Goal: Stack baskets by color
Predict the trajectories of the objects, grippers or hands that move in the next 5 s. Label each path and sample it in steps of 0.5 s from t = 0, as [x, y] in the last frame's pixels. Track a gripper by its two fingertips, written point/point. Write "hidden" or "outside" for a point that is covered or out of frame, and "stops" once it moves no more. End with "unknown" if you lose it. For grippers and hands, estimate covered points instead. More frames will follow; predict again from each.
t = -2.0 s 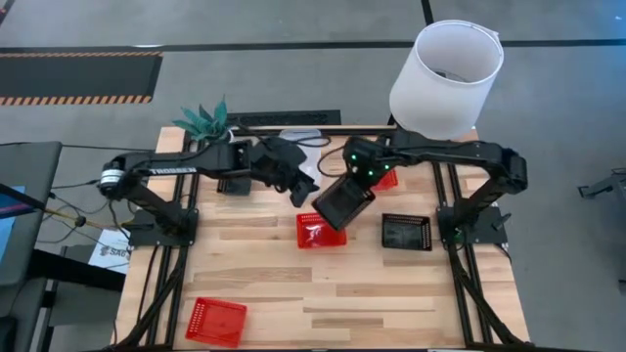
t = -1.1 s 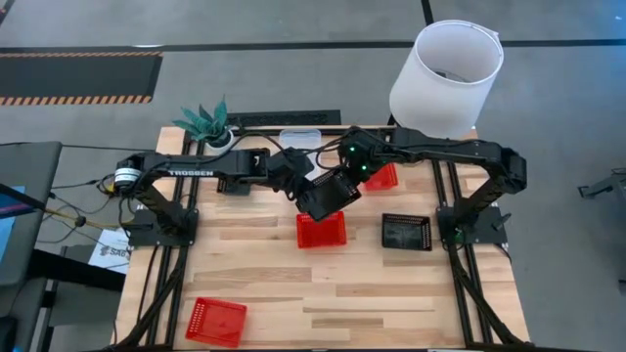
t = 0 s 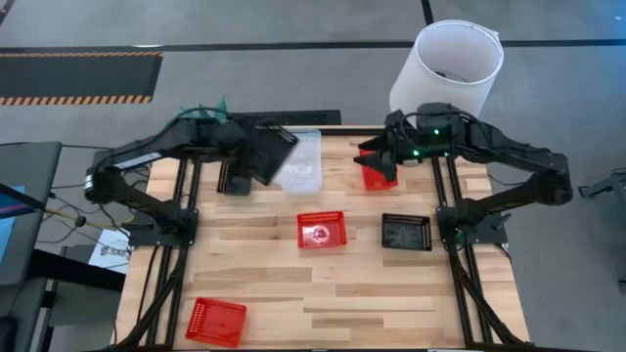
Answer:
black plastic basket: [268, 154] [246, 178] [237, 160] [237, 162] [237, 166] [240, 171] stops
robot's left gripper: [253, 146]/[253, 146] [233, 177]/[233, 177] [223, 162]/[223, 162] [222, 162]/[222, 162] [223, 164]/[223, 164] [226, 171]/[226, 171] [221, 179]/[227, 179] [231, 169]/[236, 170] [271, 190]/[273, 194] [278, 191]/[279, 197] [277, 192]/[278, 197]
robot's right gripper: [354, 159]/[359, 147] [348, 178]/[353, 163] [343, 189]/[350, 174] [343, 194]/[349, 179] [344, 195]/[349, 179] [344, 194]/[348, 178] [344, 200]/[348, 183] [376, 213]/[378, 195] [391, 232]/[394, 216] [393, 230]/[395, 213] [389, 222]/[391, 206]

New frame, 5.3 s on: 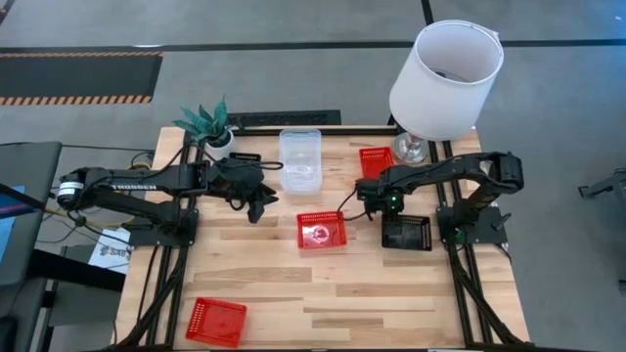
black plastic basket: [406, 232] [376, 191] [345, 150] [327, 132] [317, 132] [315, 136] [291, 148] [258, 167] [250, 178] [245, 170] [246, 172]
robot's left gripper: [276, 193]/[278, 198] [280, 185]/[283, 188] [293, 159]/[296, 163] [300, 132]/[310, 142] [295, 125]/[307, 133] [301, 131]/[301, 131] [286, 127]/[286, 127] [248, 169]/[248, 169] [243, 183]/[243, 183] [236, 175]/[236, 175] [232, 175]/[239, 176]
robot's right gripper: [390, 224]/[391, 211] [388, 213]/[388, 213] [358, 130]/[358, 130] [338, 110]/[338, 110] [330, 119]/[331, 119] [325, 124]/[327, 123] [343, 120]/[353, 111] [367, 137]/[379, 127] [365, 140]/[377, 130] [365, 147]/[377, 137] [365, 148]/[378, 138]

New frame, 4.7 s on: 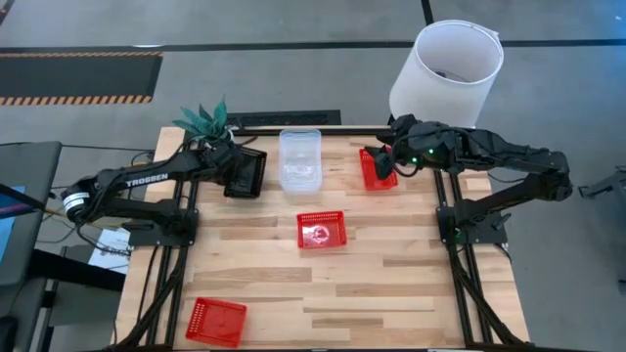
red plastic basket: [216, 322] [216, 322] [216, 322] [216, 322] [216, 322] [216, 322] [216, 322] [220, 314] [224, 304] [258, 272] [310, 230]
robot's left gripper: [235, 176]/[236, 176] [231, 175]/[240, 177] [228, 173]/[238, 175] [230, 170]/[240, 172] [256, 206]/[261, 212] [262, 249]/[264, 259] [250, 285]/[247, 297] [230, 297]/[224, 309] [223, 297]/[221, 300] [271, 244]/[271, 244] [323, 202]/[323, 202]
robot's right gripper: [365, 148]/[377, 138] [366, 148]/[378, 138] [366, 148]/[378, 138] [366, 149]/[378, 138] [360, 157]/[367, 138] [340, 162]/[343, 142] [338, 179]/[340, 161] [344, 189]/[347, 173] [345, 199]/[348, 182] [380, 176]/[386, 159] [395, 177]/[403, 161]

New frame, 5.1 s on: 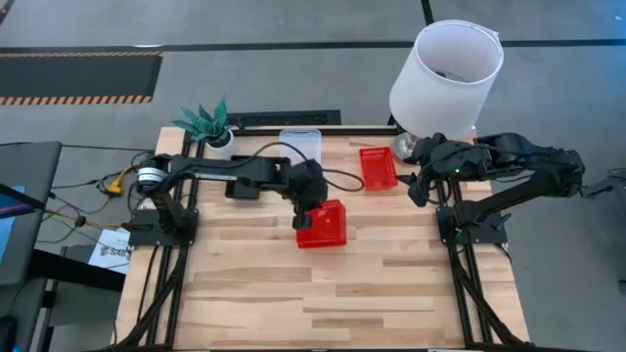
red plastic basket: [321, 222] [305, 228] [295, 222] [299, 221] [301, 222] [297, 224] stops
red plastic basket: [321, 230] [307, 233] [298, 229] stops
red plastic basket: [378, 168] [378, 168] [378, 168] [378, 168] [378, 168] [378, 168] [378, 168] [378, 168] [376, 169] [362, 174] [332, 190]
robot's left gripper: [322, 205]/[322, 205] [307, 212]/[307, 212] [295, 208]/[295, 208] [295, 207]/[295, 207] [300, 206]/[300, 206] [296, 209]/[296, 209] [299, 211]/[299, 212] [302, 202]/[301, 215] [286, 188]/[287, 203] [266, 177]/[271, 191] [263, 183]/[267, 195]
robot's right gripper: [395, 178]/[403, 162] [394, 179]/[402, 163] [392, 180]/[400, 165] [390, 181]/[398, 166] [388, 183]/[397, 167] [384, 185]/[393, 170] [385, 188]/[397, 177] [391, 184]/[406, 180] [385, 179]/[399, 177] [379, 178]/[380, 178] [346, 183]/[346, 183]

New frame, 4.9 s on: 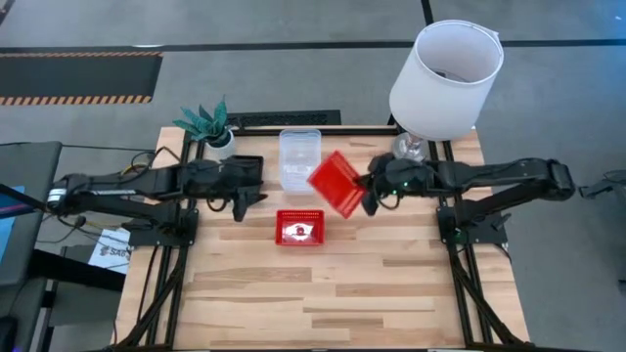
red plastic basket: [338, 184] [305, 217] [299, 224] stops
robot's left gripper: [264, 183]/[268, 195] [246, 173]/[252, 185] [244, 175]/[248, 187] [243, 174]/[248, 187] [243, 172]/[248, 184] [260, 167]/[261, 181] [247, 176]/[248, 188] [247, 183]/[247, 190] [251, 192]/[251, 194] stops
robot's right gripper: [354, 177]/[354, 177] [313, 210]/[313, 210] [310, 213]/[310, 213] [310, 212]/[310, 208] [308, 211]/[309, 203] [332, 196]/[332, 188] [375, 183]/[375, 180] [389, 192]/[388, 189] [392, 195]/[392, 192] stops

